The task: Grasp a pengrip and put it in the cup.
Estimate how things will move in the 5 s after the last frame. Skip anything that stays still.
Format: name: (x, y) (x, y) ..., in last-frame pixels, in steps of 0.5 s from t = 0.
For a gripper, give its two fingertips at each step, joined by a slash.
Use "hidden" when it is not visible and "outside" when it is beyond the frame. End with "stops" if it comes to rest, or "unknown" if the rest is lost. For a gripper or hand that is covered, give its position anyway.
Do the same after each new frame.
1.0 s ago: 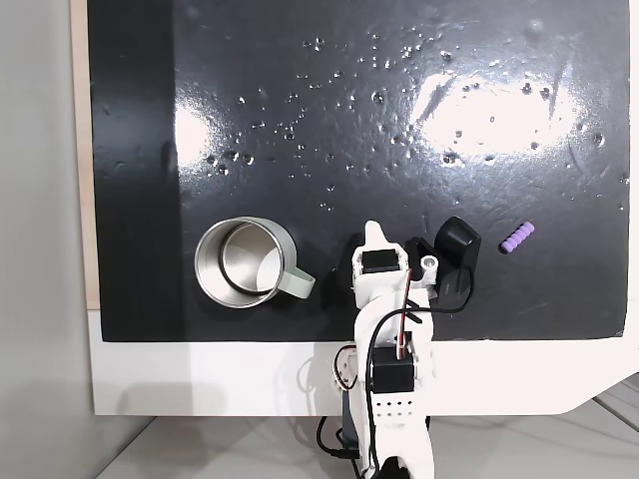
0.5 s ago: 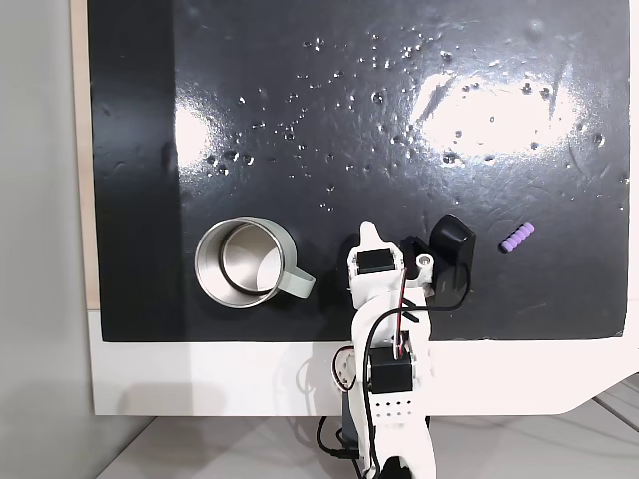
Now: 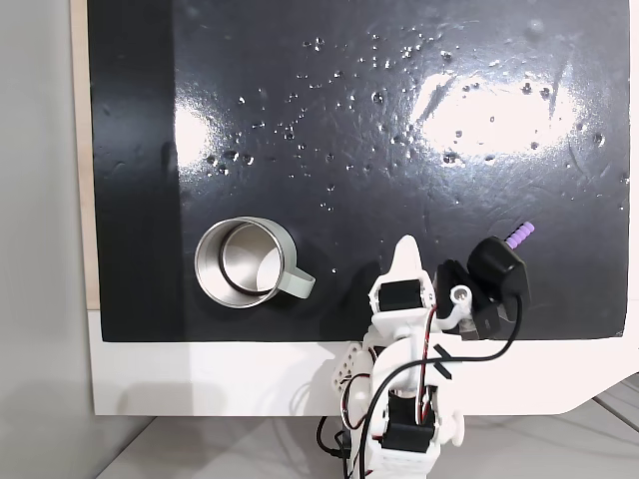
gripper: (417, 240)/(417, 240) (459, 264)/(457, 259) (514, 271)/(510, 261) (559, 270)/(552, 250) (541, 267)/(525, 230) (543, 257)/(528, 221) (536, 252)/(522, 219) (531, 250)/(519, 223) (531, 249)/(529, 244) (518, 232)/(517, 231) (435, 236)/(435, 235)

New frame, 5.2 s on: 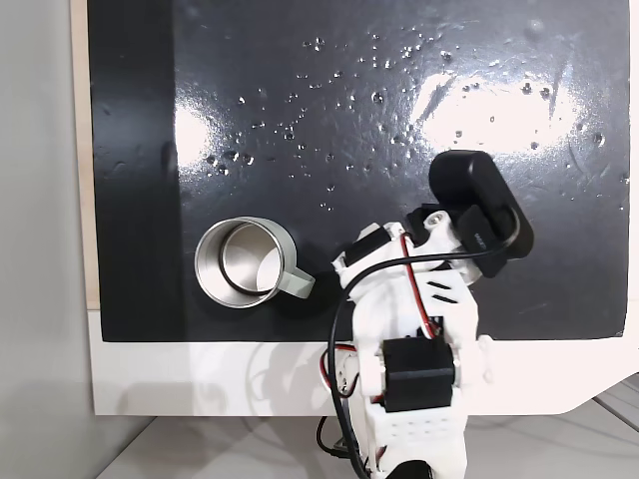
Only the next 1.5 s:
gripper: (386, 237)/(385, 236) (273, 278)/(272, 277) (236, 259)/(235, 258) (238, 267)/(201, 247)

